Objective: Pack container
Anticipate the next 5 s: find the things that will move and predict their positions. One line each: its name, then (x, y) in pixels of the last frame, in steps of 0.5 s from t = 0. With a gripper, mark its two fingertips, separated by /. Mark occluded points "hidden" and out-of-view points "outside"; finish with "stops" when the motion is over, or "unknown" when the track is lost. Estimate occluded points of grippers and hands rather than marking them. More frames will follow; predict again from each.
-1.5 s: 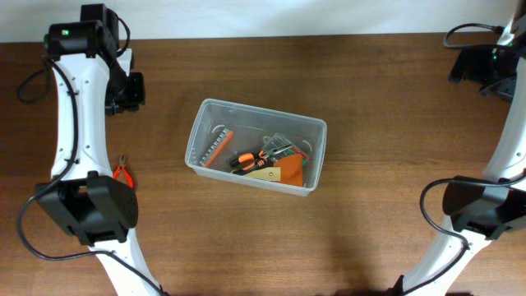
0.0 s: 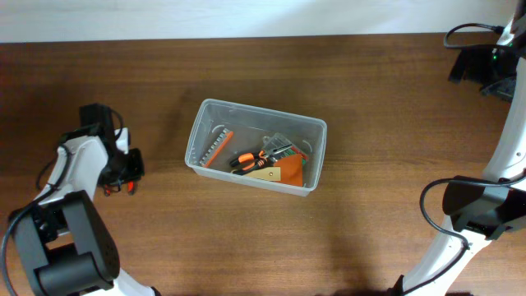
small red-handled cutting pliers: (119, 175) (119, 175) (119, 175) (118, 176) (118, 177) (120, 176) hidden (255, 115) hidden (247, 150) (247, 149)
robot's left gripper: (127, 180)/(138, 178) (118, 186)/(127, 182) (120, 185)/(129, 180) (125, 187)/(134, 182) (128, 184)/(130, 183) (126, 167)/(128, 166) (165, 105)/(167, 105) (252, 124)/(254, 125) (253, 149)/(254, 150) (250, 155)/(256, 160) (254, 114)/(262, 118)

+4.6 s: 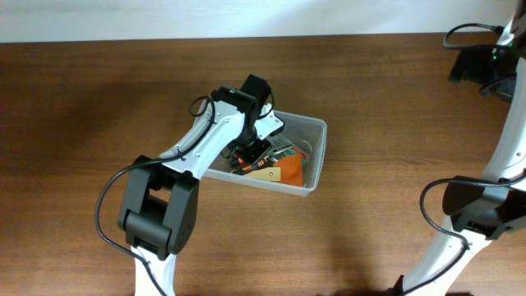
robot's left gripper: (251, 155)/(257, 160) (241, 97)/(254, 101) (135, 84)/(177, 78) (125, 86)/(168, 79) stops
robot's right gripper: (453, 78)/(499, 93) (453, 78)/(499, 93) (453, 78)/(499, 93) (453, 78)/(499, 93) (459, 62)/(513, 78) (473, 134)/outside (431, 154)/(493, 158) (393, 169)/(443, 167) (380, 174)/(424, 173) (375, 176)/(417, 175) (372, 180)/(413, 180)

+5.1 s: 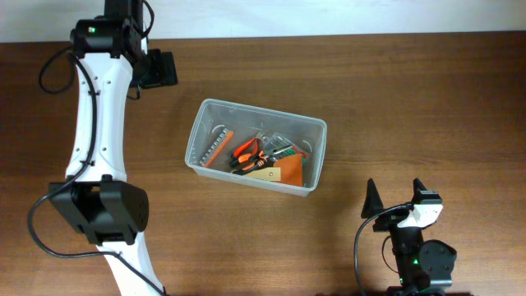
robot's left gripper: (125, 86)/(168, 79) (125, 86)/(168, 79) (123, 85)/(166, 78) (9, 88)/(84, 68) (18, 199)/(90, 177) (100, 200)/(149, 187) (115, 217)/(159, 205) (121, 217)/(163, 205) (117, 214)/(160, 204) stops

